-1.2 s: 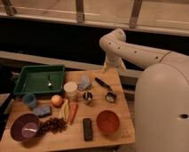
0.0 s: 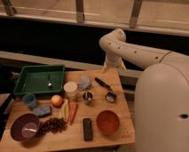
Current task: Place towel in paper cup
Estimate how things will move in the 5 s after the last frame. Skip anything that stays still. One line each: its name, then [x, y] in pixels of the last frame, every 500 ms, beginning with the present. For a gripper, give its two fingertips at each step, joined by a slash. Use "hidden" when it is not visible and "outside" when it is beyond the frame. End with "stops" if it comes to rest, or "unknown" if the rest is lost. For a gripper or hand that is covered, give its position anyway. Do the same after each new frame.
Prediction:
robot's right gripper: [105, 74]/[124, 72] [105, 74]/[124, 72] [104, 73]/[123, 71] [89, 72]/[108, 69] [75, 75]/[93, 72] [74, 75]/[92, 72] [77, 75]/[95, 73] [79, 77]/[96, 75] [78, 80]/[94, 78] [78, 81]/[94, 79] [77, 83]/[92, 82]

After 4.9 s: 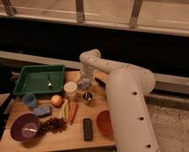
crumpled blue-gray towel: [85, 84] [85, 85] [88, 84] [89, 80] [87, 77] [81, 75] [74, 80] [73, 83] [72, 85] [71, 85] [70, 85]
robot's right gripper: [77, 83]/[93, 82] [77, 85]/[92, 83] [84, 84]/[90, 83] [87, 79]/[88, 79] [86, 76]/[87, 76] [79, 74]/[80, 74] [72, 80]/[73, 79] [67, 85]/[75, 81] [63, 87]/[77, 81] [63, 86]/[77, 81] [66, 82]/[81, 76]

